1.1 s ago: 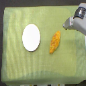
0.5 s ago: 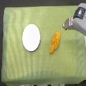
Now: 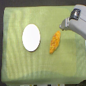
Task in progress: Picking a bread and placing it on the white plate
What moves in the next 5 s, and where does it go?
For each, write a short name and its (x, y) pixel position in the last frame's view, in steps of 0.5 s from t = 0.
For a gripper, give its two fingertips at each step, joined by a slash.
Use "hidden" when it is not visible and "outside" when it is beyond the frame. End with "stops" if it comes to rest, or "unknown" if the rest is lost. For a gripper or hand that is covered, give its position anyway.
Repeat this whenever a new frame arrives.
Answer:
golden bread loaf: (55, 42) (55, 42) (55, 42) (55, 42) (55, 42) (55, 42) (55, 43) (55, 42) (54, 39) (54, 37) (53, 34)
robot gripper: (63, 30)/(74, 31) (58, 31)/(69, 32) (54, 33)/(65, 34) (52, 35)/(63, 36) (52, 37)/(62, 38) (52, 39)/(62, 40) (52, 39)/(61, 40) (53, 38)/(60, 39) (53, 36)/(59, 36) (53, 33)/(58, 34) (52, 30)/(58, 31)

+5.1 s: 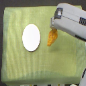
golden bread loaf: (53, 34) (50, 32) (42, 33) (34, 35) (28, 35) (28, 35) (28, 36) (28, 36) stops
robot gripper: (52, 30)/(58, 30) (49, 27)/(54, 28) (41, 28)/(47, 29) (33, 30)/(39, 31) (27, 31)/(32, 32) (27, 31)/(32, 31) (26, 32)/(33, 32) (26, 28)/(35, 29) (27, 23)/(37, 24) (30, 19)/(41, 21) (41, 19)/(52, 20)

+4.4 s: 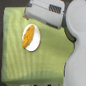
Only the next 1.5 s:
robot gripper: (28, 20)/(38, 21) (39, 19)/(50, 20) (50, 18)/(61, 19) (59, 18)/(71, 19)

